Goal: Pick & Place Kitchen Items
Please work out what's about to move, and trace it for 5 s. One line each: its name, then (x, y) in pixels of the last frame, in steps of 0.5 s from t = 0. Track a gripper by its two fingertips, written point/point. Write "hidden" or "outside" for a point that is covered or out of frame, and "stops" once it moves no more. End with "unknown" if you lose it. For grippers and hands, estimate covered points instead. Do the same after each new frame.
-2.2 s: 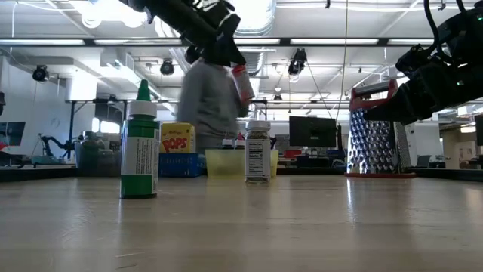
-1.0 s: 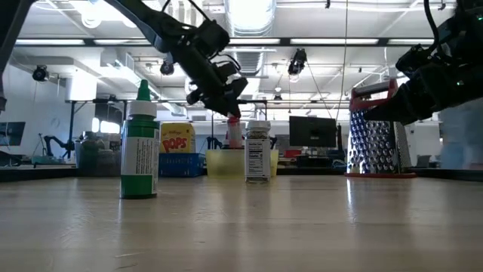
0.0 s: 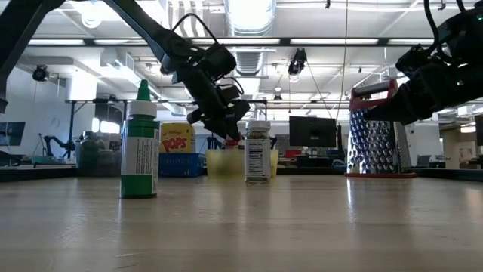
robot's left gripper: (231, 138)/(238, 139) (230, 144)/(237, 144) (228, 144)/(238, 145) (229, 130)/(239, 130) (231, 100)/(240, 97) (236, 86)/(242, 81) (249, 81)/(249, 73) (255, 112)/(255, 107) (261, 123)/(262, 119) (262, 121)/(263, 115) (262, 124)/(260, 121)

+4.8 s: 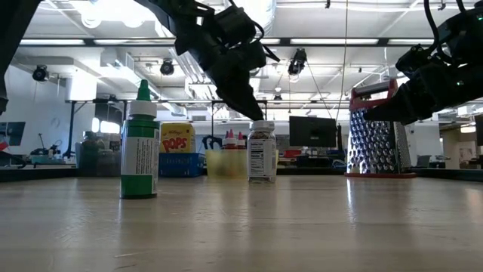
seasoning jar with white lid: (262, 152) (264, 152) (273, 151) (284, 167) (286, 170) (286, 170) (285, 170) (278, 170) (217, 121) (159, 87) (154, 95)
robot's left gripper: (261, 122)/(260, 117) (267, 125)/(264, 124) (261, 128)/(263, 128) (262, 128)/(263, 129) (265, 129)/(264, 131) (269, 163)/(264, 167) (267, 175)/(262, 180) (259, 175)/(254, 179) (202, 117)/(194, 119) (143, 76)/(135, 80) (143, 79)/(130, 86)

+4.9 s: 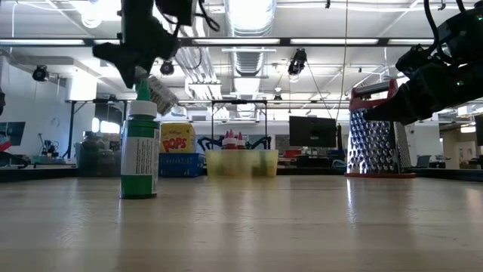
seasoning jar with white lid: (155, 91) (146, 108) (137, 125) hidden hidden hidden (128, 151) stops
robot's left gripper: (144, 78)/(132, 85) (139, 86)/(120, 88) (138, 103)/(119, 101) (139, 110)/(120, 110) (135, 117)/(117, 117) (136, 120)/(118, 121) (131, 130)/(113, 130) (135, 134)/(114, 136) (135, 132)/(113, 134) (142, 124)/(118, 127) (170, 85)/(154, 99)

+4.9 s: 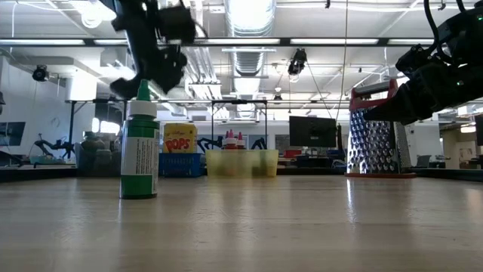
green squeeze bottle: (140, 144) (140, 144) (140, 144) (140, 144) (140, 144) (140, 144) (140, 144) (160, 131) (193, 110) (227, 89) (236, 89)
robot's left gripper: (163, 93)/(145, 105) (189, 63)/(192, 69) (203, 66)/(199, 45) (173, 58)/(152, 31) (159, 70)/(136, 49) (156, 119)/(131, 108) (155, 114)/(132, 103) (154, 113)/(138, 107) (153, 118)/(142, 114) (211, 74)/(209, 75) (236, 71)/(242, 69)

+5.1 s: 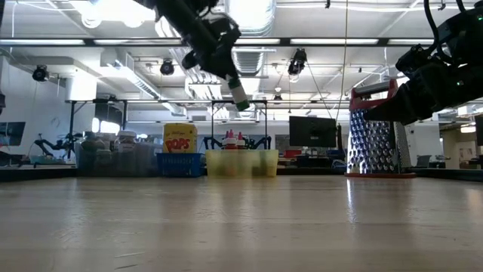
green squeeze bottle: (237, 91) (248, 123) (245, 134) (241, 147) (241, 152) stops
robot's left gripper: (232, 76)/(238, 74) (243, 108)/(249, 107) (242, 120)/(248, 120) (237, 129)/(243, 130) (238, 138)/(244, 138) (237, 144)/(243, 145) (236, 143)/(245, 143) (238, 135)/(246, 136) (246, 96)/(251, 98) (268, 36)/(271, 32) (209, 32)/(210, 25)

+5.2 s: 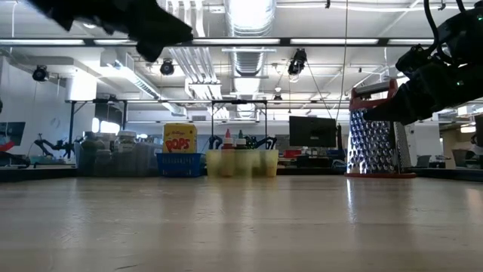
robot's left gripper: (195, 36)/(194, 30) (150, 56)/(146, 50) (126, 74)/(120, 69) (121, 80)/(115, 76) stops
robot's right gripper: (364, 117)/(364, 117) (364, 117)/(364, 117) (364, 117)/(364, 117) (364, 117)/(364, 117) (363, 117)/(363, 117) (363, 117)/(363, 117) (364, 117)/(364, 117) (366, 96)/(366, 96) (376, 73)/(376, 73) (374, 80)/(374, 80) (374, 80)/(374, 80)

